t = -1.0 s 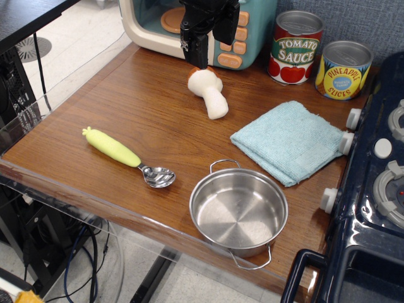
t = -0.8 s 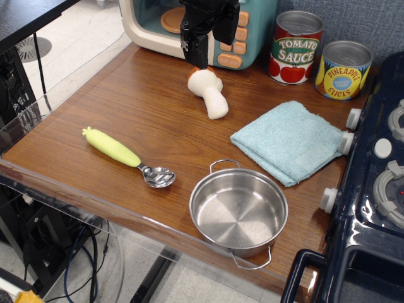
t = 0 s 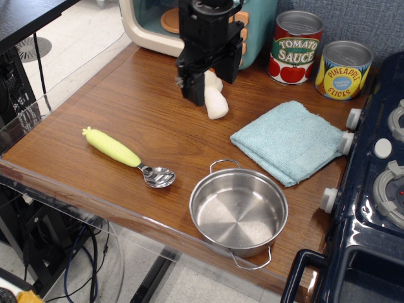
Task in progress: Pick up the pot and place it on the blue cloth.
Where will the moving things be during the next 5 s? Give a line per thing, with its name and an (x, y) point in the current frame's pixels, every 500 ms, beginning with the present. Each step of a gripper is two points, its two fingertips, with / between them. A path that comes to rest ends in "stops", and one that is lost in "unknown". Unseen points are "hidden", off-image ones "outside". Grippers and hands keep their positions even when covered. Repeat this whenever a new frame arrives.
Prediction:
steel pot: (239, 212) (239, 212) (239, 212) (239, 212) (240, 212) (235, 191) (246, 142) (281, 113) (292, 125) stops
black robot gripper: (198, 105)/(230, 83) (175, 147)/(219, 129) (151, 199)/(206, 187) (169, 213)/(219, 204) (186, 219)/(214, 215) (187, 203)/(202, 199) (200, 158)/(211, 153) (237, 131)/(248, 126) (253, 140)/(264, 133) (249, 148)/(267, 137) (234, 146)/(273, 133)

